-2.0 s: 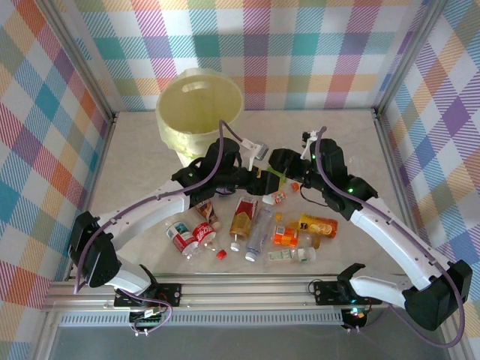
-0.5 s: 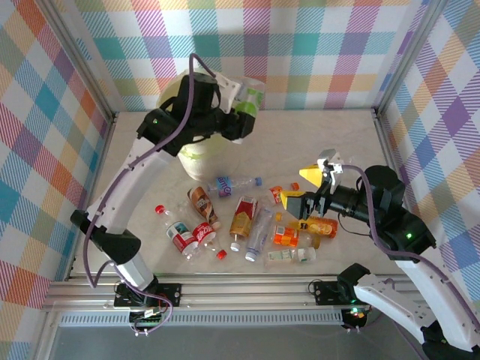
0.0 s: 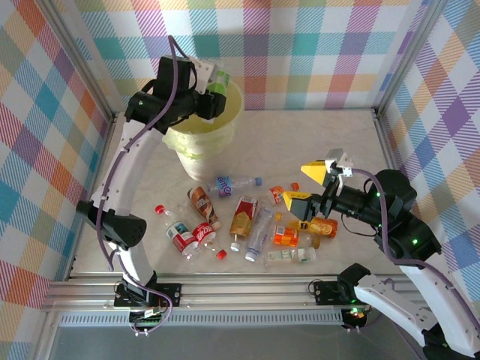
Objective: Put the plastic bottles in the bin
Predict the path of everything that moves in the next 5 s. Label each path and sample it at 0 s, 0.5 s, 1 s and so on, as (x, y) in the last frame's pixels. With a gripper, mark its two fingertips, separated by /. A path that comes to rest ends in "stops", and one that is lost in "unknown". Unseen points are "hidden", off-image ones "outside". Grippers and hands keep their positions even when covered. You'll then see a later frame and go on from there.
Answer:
clear bottle with green label: (215, 91) (210, 98) (215, 110) (216, 114) hidden hidden hidden hidden hidden hidden hidden
robot's left gripper: (205, 93)/(219, 100) (199, 101)/(212, 108) (203, 117)/(216, 123) (202, 120)/(219, 128) (199, 112)/(220, 120) (194, 100)/(220, 106) (227, 146)/(245, 161) (244, 173)/(261, 189) (249, 186)/(265, 203) stops
robot's right gripper: (285, 183)/(305, 161) (283, 182)/(303, 161) (282, 180)/(303, 161) (282, 179)/(304, 162) (283, 179)/(306, 165) (286, 181)/(311, 173) (292, 191)/(319, 189) (289, 186)/(315, 195) (292, 177)/(310, 196) (289, 176)/(300, 193) (285, 178)/(294, 194)

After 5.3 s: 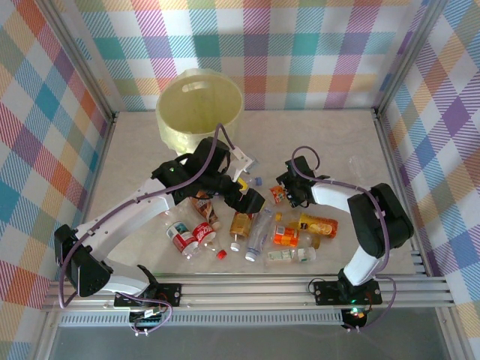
clear bottle with orange label and orange cap: (277, 195) (277, 194) (275, 184) (282, 173) (274, 178) (271, 180) (269, 176) (268, 169) (267, 162) (257, 124) (217, 92)
robot's left gripper: (248, 185)/(264, 203) (248, 185)/(264, 203) (247, 185)/(263, 203) (247, 187)/(265, 204) (254, 182)/(272, 197) (260, 185)/(275, 196) (266, 189)/(274, 195) (265, 188)/(273, 194) (261, 171)/(270, 178) (249, 136)/(261, 142) (212, 106)/(225, 109)
robot's right gripper: (285, 178)/(293, 193) (285, 179)/(291, 190) (287, 168)/(294, 178) (291, 154)/(300, 162) (280, 157)/(289, 163) (275, 159)/(284, 165) (275, 161)/(285, 167) (278, 158)/(299, 167) (291, 178)/(314, 171) (294, 191)/(315, 170) (301, 186)/(324, 164)

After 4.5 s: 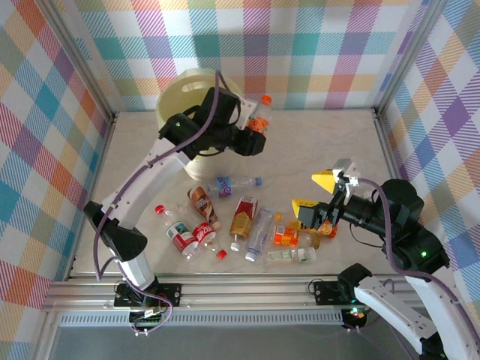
clear bottle with orange label and orange cap: (257, 124) (217, 92) (215, 102) (212, 105) hidden hidden hidden hidden hidden hidden hidden
robot's left gripper: (249, 135)/(260, 141) (211, 106)/(224, 109) (205, 115)/(217, 120) (201, 120)/(213, 125) (202, 124)/(217, 130) (196, 120)/(219, 129) (192, 102)/(218, 112) (236, 145)/(254, 163) (262, 185)/(273, 207) (262, 187)/(274, 209) (263, 189)/(276, 211)
robot's right gripper: (295, 191)/(316, 170) (301, 186)/(324, 164) (301, 184)/(325, 163) (298, 184)/(321, 165) (294, 183)/(317, 166) (294, 184)/(316, 168) (296, 182)/(323, 178) (306, 192)/(333, 201) (314, 204)/(337, 222) (314, 211)/(332, 233) (314, 203)/(329, 226)

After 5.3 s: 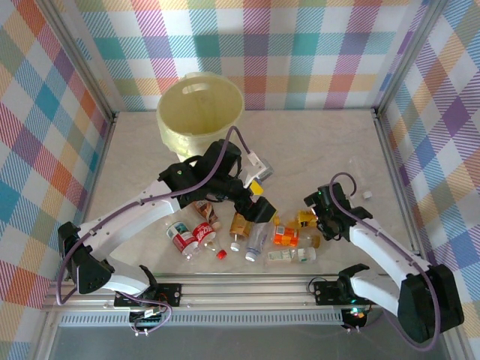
yellow-orange bottle with yellow cap: (307, 219) (307, 216) (307, 211) (305, 193) (307, 180) (297, 180) (290, 183) (287, 185) (285, 185) (285, 181) (285, 177)
robot's left gripper: (264, 190)/(276, 212) (264, 190)/(276, 212) (265, 192)/(277, 214) (267, 194)/(279, 216) (265, 195)/(279, 214) (267, 196)/(283, 214) (272, 199)/(287, 213) (275, 201)/(288, 211) (276, 202)/(286, 209) stops
robot's right gripper: (315, 199)/(328, 222) (313, 199)/(325, 219) (315, 199)/(322, 211) (316, 179)/(322, 189) (317, 162)/(325, 171) (302, 161)/(311, 168) (291, 164)/(301, 170) (286, 165)/(296, 171) (285, 165)/(294, 171) (283, 162)/(300, 173) (297, 165)/(320, 175)

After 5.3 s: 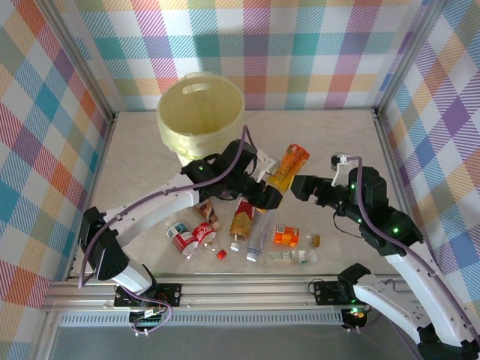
yellow-orange bottle with yellow cap: (285, 174) (275, 137) (241, 101) (229, 103) (217, 105) (211, 110) (212, 128) stops
robot's left gripper: (272, 191)/(281, 199) (254, 153)/(267, 164) (216, 119)/(231, 130) (194, 102)/(208, 112) (190, 110)/(204, 118) (193, 122)/(209, 131) (190, 116)/(210, 126) (188, 103)/(215, 113) (231, 154)/(248, 169) (261, 184)/(273, 204) (243, 171)/(262, 192)
robot's right gripper: (297, 172)/(321, 175) (292, 183)/(314, 171) (287, 184)/(308, 172) (284, 184)/(305, 171) (282, 182)/(303, 170) (280, 181)/(301, 169) (281, 181)/(302, 171) (287, 175)/(313, 170) (296, 167)/(322, 166) (321, 154)/(349, 156) (335, 159)/(363, 160)

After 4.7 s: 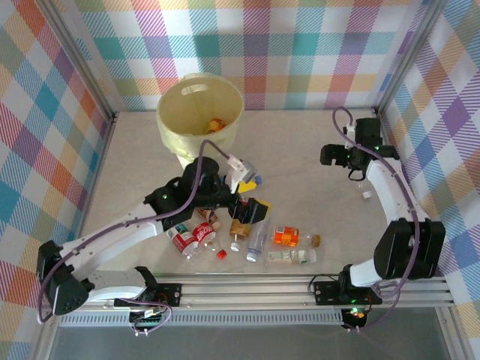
clear unlabelled bottle with white cap: (360, 175) (360, 175) (359, 176) (358, 176) (355, 176) (353, 175) (350, 174) (328, 170) (307, 166) (297, 165) (289, 164)
robot's left gripper: (256, 183)/(271, 205) (239, 168)/(260, 188) (238, 169)/(260, 189) (238, 170)/(259, 190) (239, 170)/(260, 190) (240, 171)/(261, 191) (241, 171)/(262, 191) (247, 173)/(267, 192) (257, 175)/(279, 187) (278, 174)/(298, 183) (285, 172)/(299, 177)
robot's right gripper: (330, 154)/(358, 156) (341, 163)/(368, 163) (350, 165)/(375, 164) (353, 166)/(372, 166) (354, 164)/(368, 165) (348, 166)/(366, 168) (350, 165)/(364, 167) (335, 147)/(349, 150) (307, 143)/(317, 149) (288, 139)/(296, 144) (285, 142)/(291, 147)

